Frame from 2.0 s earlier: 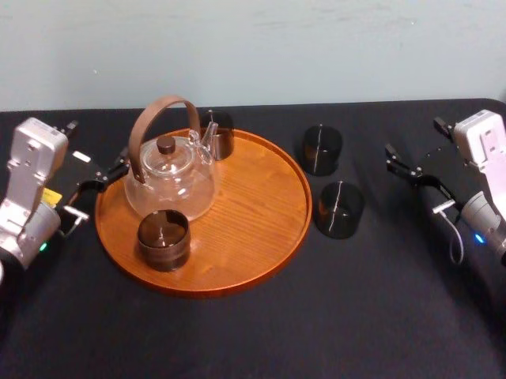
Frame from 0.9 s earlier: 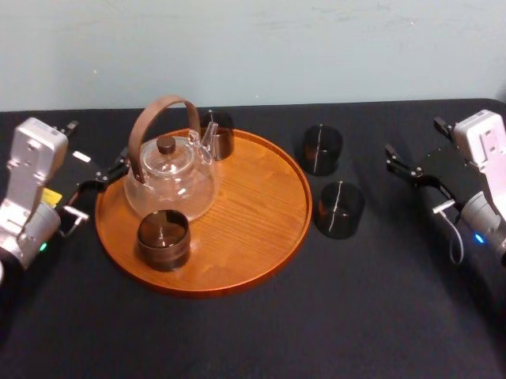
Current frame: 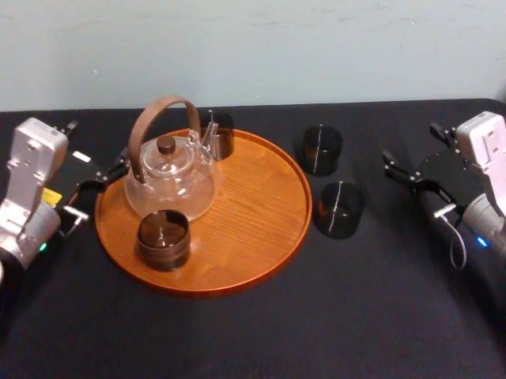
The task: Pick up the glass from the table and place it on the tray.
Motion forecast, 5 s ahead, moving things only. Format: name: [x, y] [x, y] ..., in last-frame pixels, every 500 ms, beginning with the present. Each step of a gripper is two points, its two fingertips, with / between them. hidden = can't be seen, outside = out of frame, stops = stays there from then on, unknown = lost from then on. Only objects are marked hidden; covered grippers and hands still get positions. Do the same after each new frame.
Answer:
robot's right gripper: [388, 156]/[432, 132] [387, 179]/[427, 154] [384, 212]/[419, 184] [361, 235]/[393, 205] [344, 232]/[375, 203] [335, 229]/[365, 201] [329, 223]/[359, 197] [323, 215]/[353, 190] [323, 214]/[353, 189] stops

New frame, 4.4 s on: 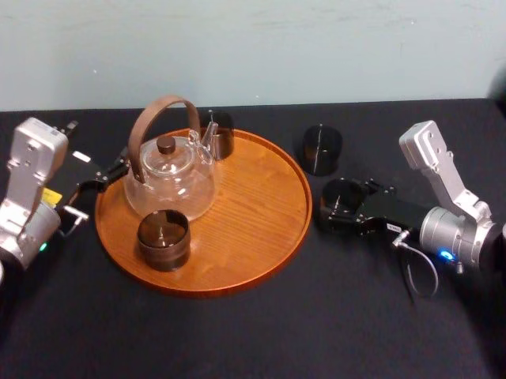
dark tinted glass: [342, 207] [342, 207] [345, 184] [342, 162] [315, 149] [298, 147] [285, 151] [276, 157] [269, 163] [266, 170] [265, 172]
robot's right gripper: [324, 212]/[351, 190] [324, 213]/[352, 190] [331, 187]/[360, 165] [324, 167]/[353, 144] [295, 154]/[323, 130] [278, 153]/[307, 129] [263, 157]/[291, 132] [254, 166]/[282, 140] [250, 172]/[277, 147] [248, 179]/[274, 154] [248, 181]/[274, 155]

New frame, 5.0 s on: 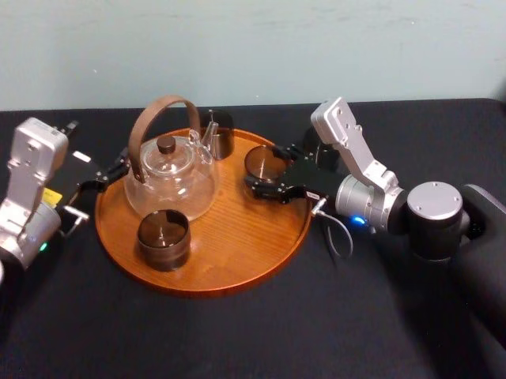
robot's right gripper: [248, 181]/[274, 155] [248, 181]/[274, 155] [247, 182]/[275, 154] [247, 182]/[276, 154] [249, 181]/[279, 153] [275, 175]/[305, 148] [300, 188]/[329, 159] [328, 180]/[358, 153] [339, 177]/[370, 154] [330, 176]/[361, 154] [330, 168]/[362, 148]

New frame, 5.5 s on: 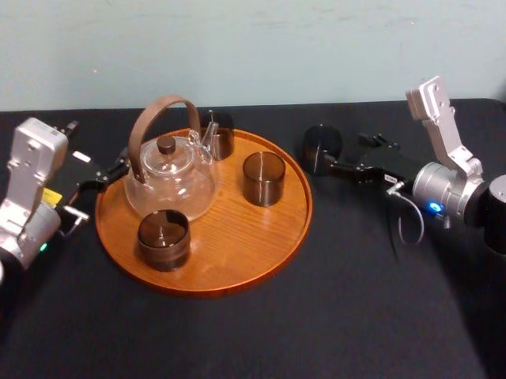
dark tinted glass: [321, 150] [321, 150] [321, 150] [321, 150] [321, 150] [321, 150] [320, 150] [319, 151] [331, 148] [342, 144] [347, 162]
robot's right gripper: [327, 161]/[359, 143] [320, 162]/[352, 143] [316, 157]/[348, 139] [308, 157]/[339, 139] [304, 153]/[335, 136] [302, 153]/[333, 135] [303, 152]/[333, 135] [303, 152]/[331, 136] [306, 143]/[335, 127] [324, 140]/[354, 123] [331, 168]/[358, 146]

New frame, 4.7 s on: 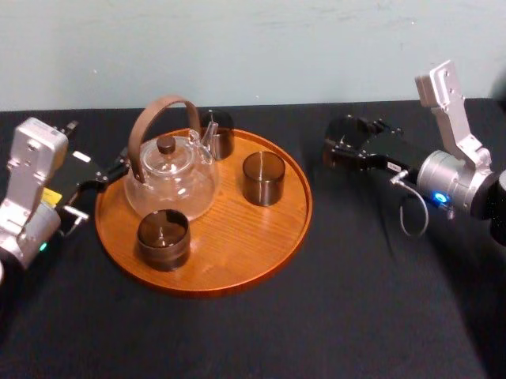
dark tinted glass: [346, 143] [348, 174] [338, 202] [313, 204] [287, 206] [275, 206] [262, 209] [253, 213] [250, 216] [247, 219] [245, 221]
robot's right gripper: [329, 146]/[359, 129] [331, 183]/[357, 158] [320, 213]/[342, 183] [297, 217]/[318, 185] [272, 217]/[292, 184] [258, 217]/[279, 184] [245, 221]/[264, 187] [236, 225]/[255, 192] [230, 228]/[249, 195] [229, 232]/[247, 199] [228, 234]/[247, 201]

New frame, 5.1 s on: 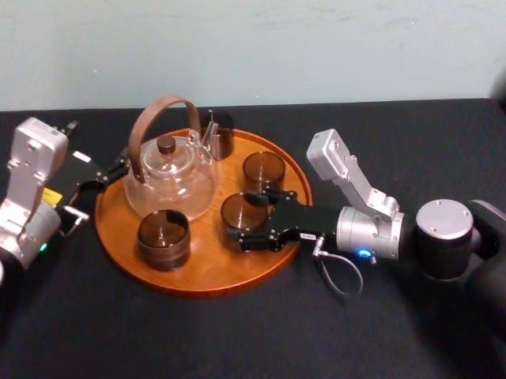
robot's right gripper: [228, 234]/[247, 201] [229, 234]/[248, 201] [229, 236]/[249, 200] [229, 236]/[250, 200] [255, 241]/[277, 206] [289, 244]/[309, 208] [320, 204]/[345, 174] [344, 138]/[378, 118] [357, 127]/[396, 113] stops

